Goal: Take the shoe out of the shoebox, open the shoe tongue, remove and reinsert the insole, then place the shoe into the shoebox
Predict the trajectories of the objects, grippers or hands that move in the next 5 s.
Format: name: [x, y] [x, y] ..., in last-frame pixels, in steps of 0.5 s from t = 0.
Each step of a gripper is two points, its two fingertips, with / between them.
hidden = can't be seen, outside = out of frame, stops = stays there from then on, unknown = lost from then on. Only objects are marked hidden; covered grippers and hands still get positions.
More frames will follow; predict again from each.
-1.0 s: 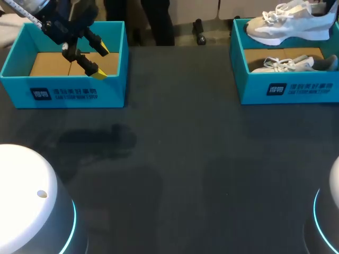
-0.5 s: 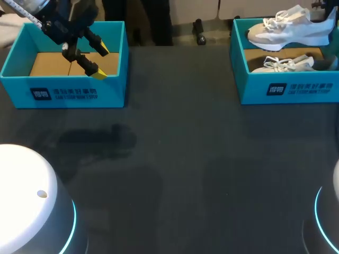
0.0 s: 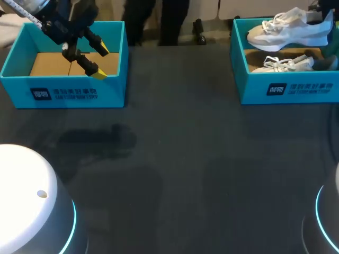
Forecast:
white lace-up sneaker: [290, 31] [288, 37] [287, 42] [286, 46] [286, 49] stops
robot's left gripper: [106, 56]/[104, 77] [106, 56]/[104, 77] [106, 56]/[104, 77] [106, 56]/[104, 77] [106, 56]/[104, 77] [106, 56]/[104, 77] [106, 56]/[104, 77] [106, 56]/[104, 77] [106, 56]/[104, 77] [105, 57]/[108, 75] [111, 52]/[129, 66]
robot's right gripper: [331, 27]/[335, 27] [328, 33]/[332, 32] [326, 39]/[330, 38] [326, 44]/[330, 43] [324, 49]/[328, 48] [322, 51]/[326, 50] [317, 49]/[330, 47] [315, 38]/[329, 37] [307, 33]/[324, 32] [302, 38]/[322, 36] [292, 47]/[320, 45]

